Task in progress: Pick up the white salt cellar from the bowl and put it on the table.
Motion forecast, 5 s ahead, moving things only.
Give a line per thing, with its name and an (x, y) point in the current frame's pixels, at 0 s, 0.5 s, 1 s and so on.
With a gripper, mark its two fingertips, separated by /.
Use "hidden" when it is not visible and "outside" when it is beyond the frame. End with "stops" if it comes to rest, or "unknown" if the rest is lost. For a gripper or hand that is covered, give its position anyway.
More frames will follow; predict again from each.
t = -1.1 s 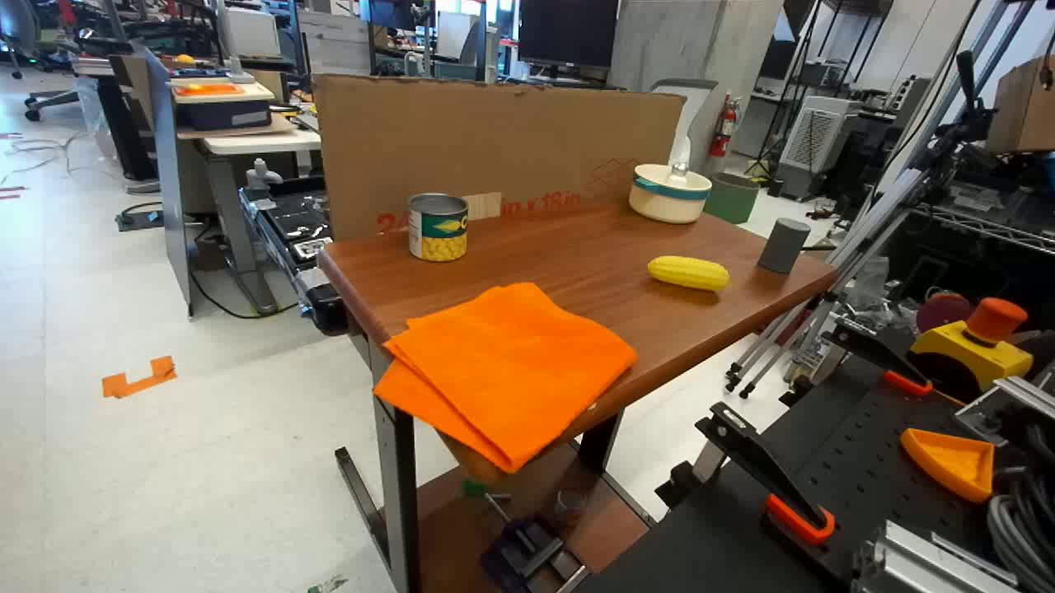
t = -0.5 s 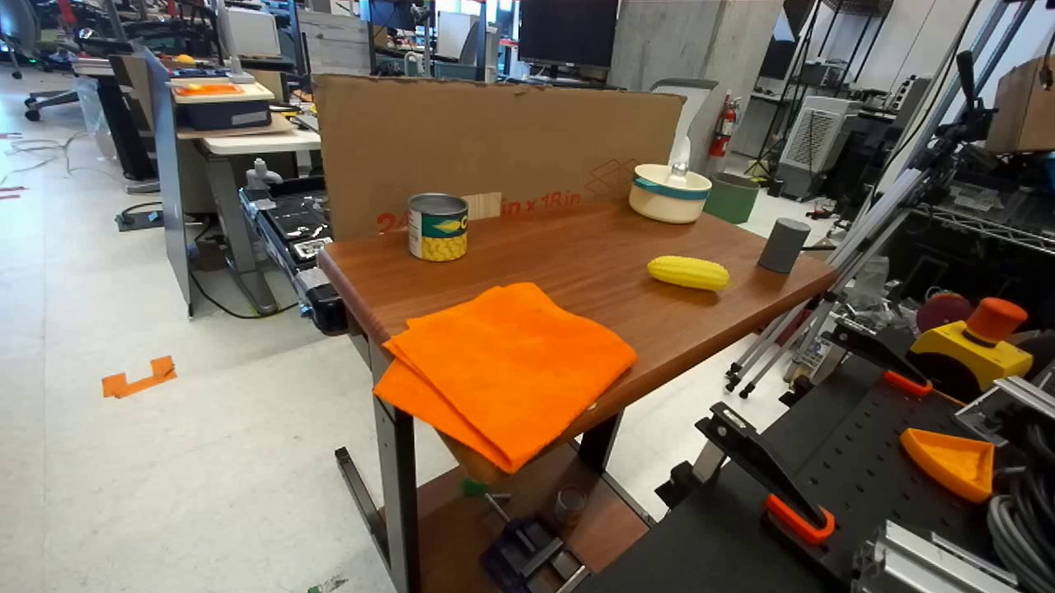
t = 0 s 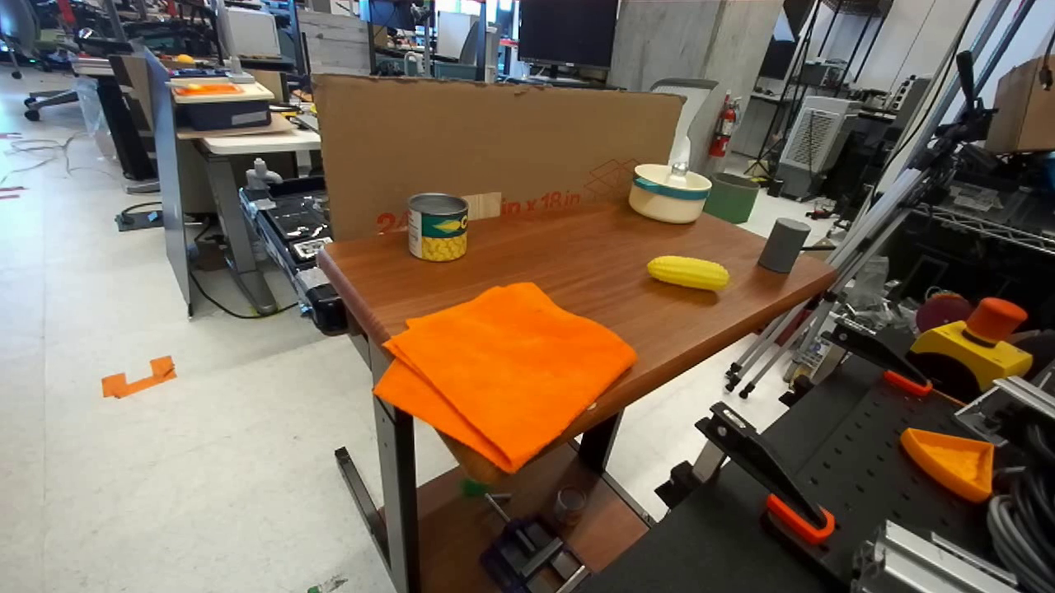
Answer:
white salt cellar: (673, 193) (673, 193) (673, 193) (673, 193) (673, 193) (673, 193) (673, 193) (673, 193) (660, 152) (645, 115) (624, 135)
gripper: outside outside (748, 23)/(696, 4) (740, 75)/(691, 63) (727, 122)/(679, 113) (713, 150)/(664, 142) (704, 172)/(655, 167) (688, 187)/(659, 186) (672, 162)/(651, 161) (669, 106)/(648, 103) (644, 126)/(622, 123)

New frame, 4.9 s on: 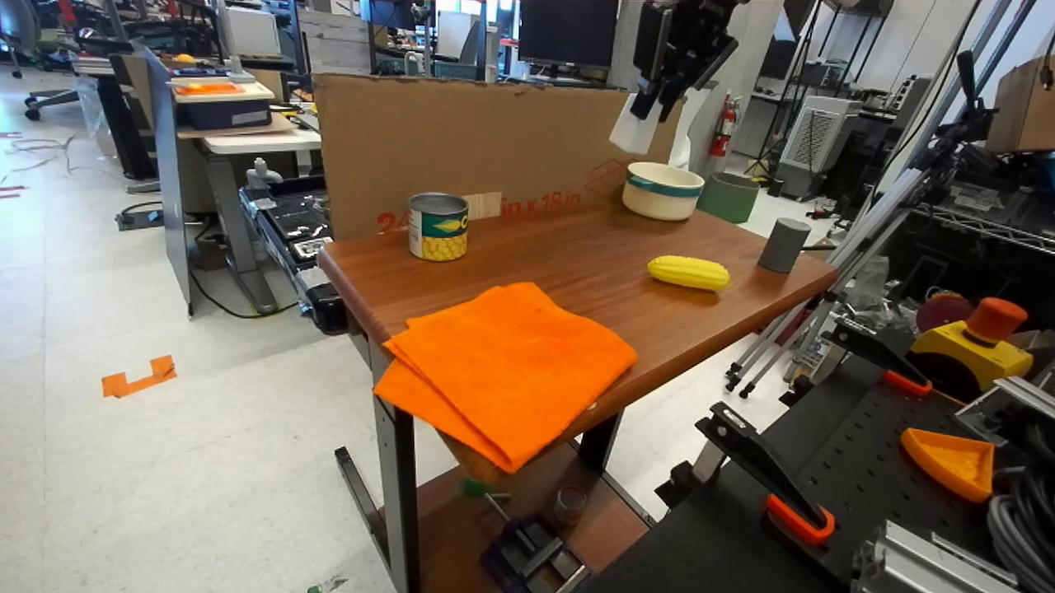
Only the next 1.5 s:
white salt cellar: (635, 125) (595, 161) (564, 209) (559, 208)
gripper: (658, 119)/(637, 116) (616, 156)/(593, 156) (582, 204)/(559, 207) (580, 186)/(540, 192)

